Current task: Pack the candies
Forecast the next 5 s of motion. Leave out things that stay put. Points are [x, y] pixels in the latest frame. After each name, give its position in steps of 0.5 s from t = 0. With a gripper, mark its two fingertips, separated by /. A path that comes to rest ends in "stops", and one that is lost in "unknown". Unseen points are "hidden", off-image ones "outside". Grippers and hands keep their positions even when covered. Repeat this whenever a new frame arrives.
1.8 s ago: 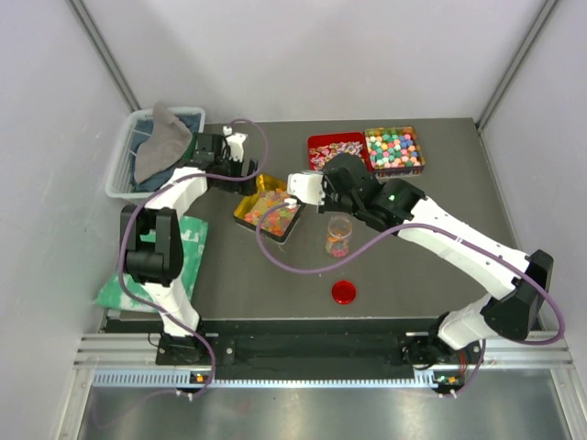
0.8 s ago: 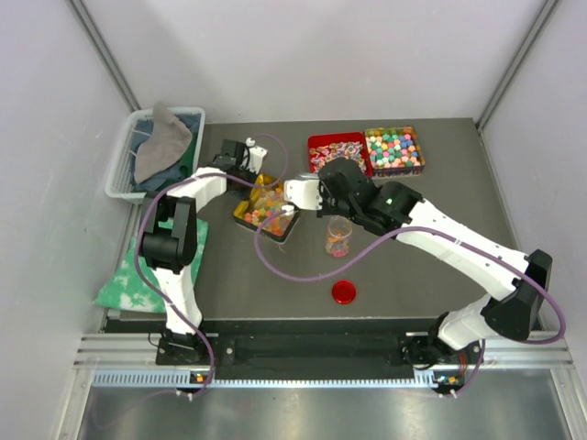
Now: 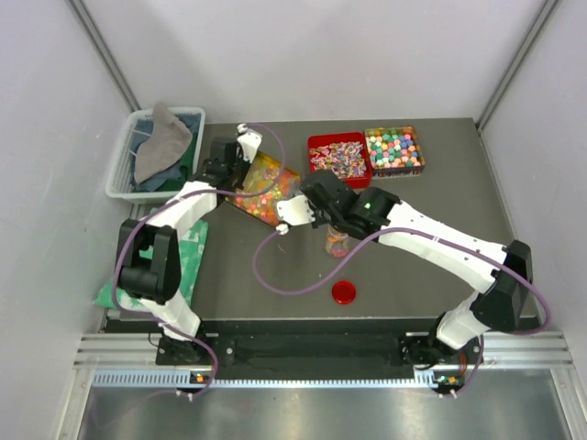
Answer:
gold tin of gummy candies: [264, 189] [268, 187] [271, 197] [273, 208] [273, 209] [273, 210] [271, 210] [267, 209] stops
clear plastic scoop: [305, 190] [314, 187] [316, 191] [314, 197] [311, 201] hidden hidden hidden hidden hidden hidden
robot's left gripper: [239, 174]/[239, 174] [242, 169]/[242, 169] [258, 181]/[258, 181] [259, 186]/[259, 186] [259, 186]/[259, 186] [259, 190]/[259, 190] [258, 192]/[258, 192] [251, 191]/[251, 191] [251, 190]/[251, 190] [250, 190]/[250, 190] [247, 193]/[247, 193]
robot's right gripper: [334, 191]/[334, 190] [326, 183]/[326, 183] [323, 193]/[322, 192] [320, 195]/[319, 194] [317, 198]/[316, 198] [311, 206]/[310, 206] [310, 214]/[309, 213] [306, 214]/[305, 213] [298, 218]/[297, 217] [296, 218]/[296, 217] [291, 224]/[291, 223]

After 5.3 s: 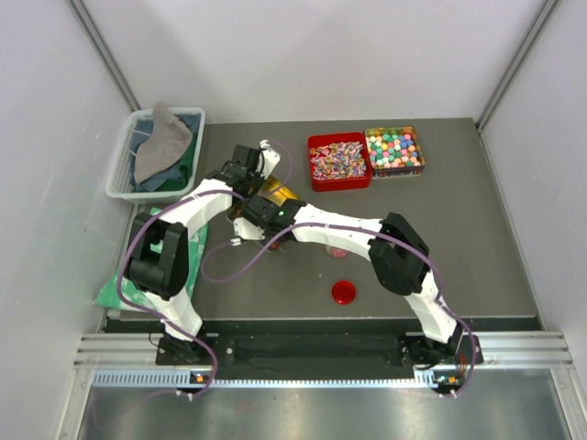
robot's left gripper: [247, 193]/[247, 193] [246, 194]/[246, 194] [248, 196]/[248, 196] [247, 196]/[247, 196] [246, 192]/[246, 192] [239, 189]/[250, 194] [230, 179]/[252, 187] [227, 169]/[253, 180] [224, 170]/[251, 181] [224, 172]/[250, 183] [223, 176]/[249, 187]
robot's right gripper: [291, 225]/[291, 224] [291, 224]/[291, 223] [294, 214]/[294, 213] [300, 215]/[300, 214] [306, 212]/[307, 211] [312, 218]/[313, 217] [346, 206]/[346, 205] [385, 222]/[385, 221] [394, 219]/[394, 218] [394, 214]/[394, 213] [393, 212]/[393, 211]

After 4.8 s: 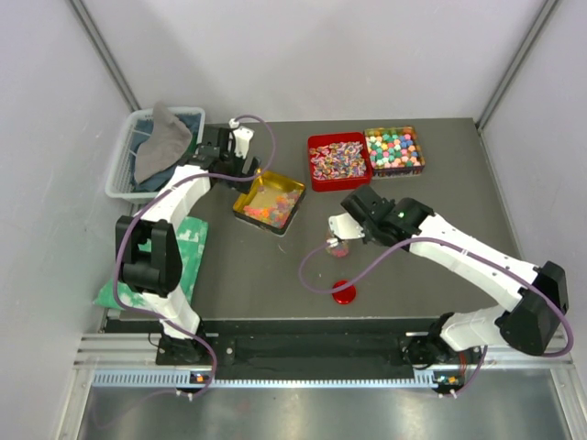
gold tin of gummy candies: [269, 202] [269, 202] [269, 202] [269, 202] [268, 201] [264, 194] [250, 171] [240, 153] stops
clear plastic scoop: hidden hidden hidden hidden [380, 169] [376, 175] [374, 176] [370, 177] [361, 180] [348, 183] [346, 180]
robot's left gripper: [223, 176]/[249, 187] [224, 179]/[250, 190] [226, 179]/[252, 190] [273, 189]/[293, 209] [276, 198]/[295, 218] [283, 206]/[286, 209] [268, 179]/[272, 182] [256, 156]/[266, 164] [263, 116]/[288, 131] [309, 152]/[325, 165] [320, 164]/[332, 175]
robot's right gripper: [393, 212]/[393, 211] [391, 208]/[391, 207] [389, 205]/[389, 204] [406, 175]/[406, 174] [425, 187]/[425, 186] [417, 198]/[418, 197] [414, 200]/[415, 200] [409, 202]/[410, 201] [401, 204]/[402, 204] [382, 200]/[382, 199] [379, 188]/[379, 187]

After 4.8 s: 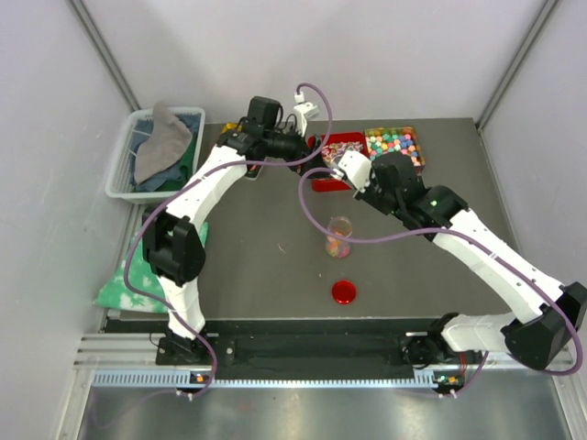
clear plastic scoop: [347, 180] [345, 180] [333, 182] [331, 183] [333, 188] [335, 191] [337, 194] [338, 196] [338, 196] [338, 195] [335, 192]
robot's left gripper: [318, 164]/[331, 175] [323, 165]/[334, 175] [328, 168]/[334, 174] [334, 174]/[334, 174] [337, 180]/[337, 180] stops
robot's right gripper: [377, 190]/[378, 189] [377, 188]/[377, 187] [368, 194]/[368, 193] [366, 194]/[366, 193] [368, 198]/[368, 197] [368, 199]/[369, 197] [366, 205]/[369, 199] [367, 204]/[369, 199] [367, 203]/[369, 197] [367, 199]/[368, 198] [361, 198]/[362, 197]

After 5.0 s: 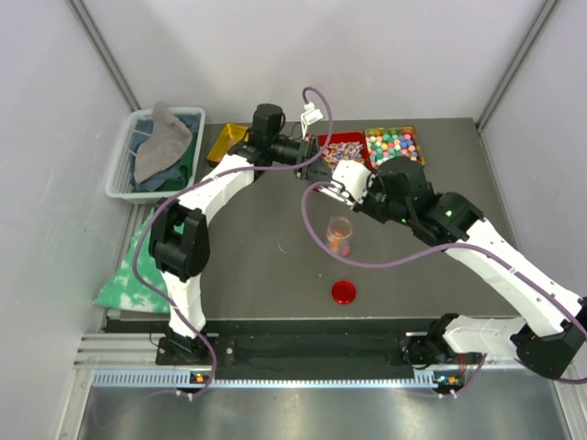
red tin of swirl lollipops: [338, 161] [338, 161] [338, 161] [338, 161] [337, 162] [331, 167] [318, 173] [311, 172] [309, 176] [307, 180] [303, 178]
clear plastic scoop: [335, 192] [350, 182] [365, 171] [373, 165] [372, 166] [367, 171] [350, 179] [338, 176] hidden hidden hidden
robot's left gripper: [339, 183]/[338, 183] [299, 141]/[306, 142] [301, 161]/[323, 163] [291, 158]/[314, 161] [304, 168]/[313, 170] [300, 167]/[301, 168] [286, 166]/[286, 166] [287, 159]/[287, 159] [290, 156]/[290, 156] [289, 161]/[289, 161] [286, 156]/[286, 156]
robot's right gripper: [363, 198]/[363, 197] [372, 194]/[372, 193] [406, 182]/[406, 181] [405, 182]/[406, 182] [404, 183]/[405, 182] [400, 189]/[400, 188] [389, 191]/[389, 191] [376, 171]/[376, 170] [370, 168]/[369, 167] [362, 165]/[362, 164] [358, 165]/[358, 164]

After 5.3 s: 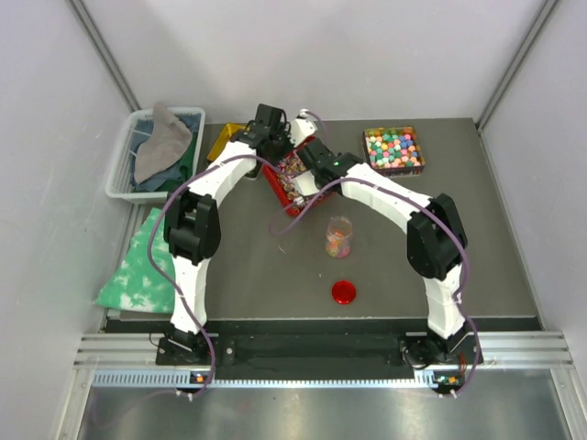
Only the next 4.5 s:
red tin of swirl lollipops: [300, 177] [293, 180] [292, 183] [292, 185] [292, 186] [289, 185] [286, 184] stops
robot's left gripper: [282, 154]/[282, 154] [276, 159]/[276, 159] [276, 162]/[276, 162] [275, 163]/[275, 163] [275, 164]/[275, 164] [271, 164]/[271, 164] stops
robot's right gripper: [351, 165]/[351, 164] [342, 168]/[341, 167] [340, 177]/[339, 176] [336, 177]/[336, 176] [329, 190]/[329, 189] [326, 192]/[326, 191] [323, 193]/[323, 192] [321, 195]/[321, 194] [313, 198]/[313, 198] [309, 201]/[309, 200]

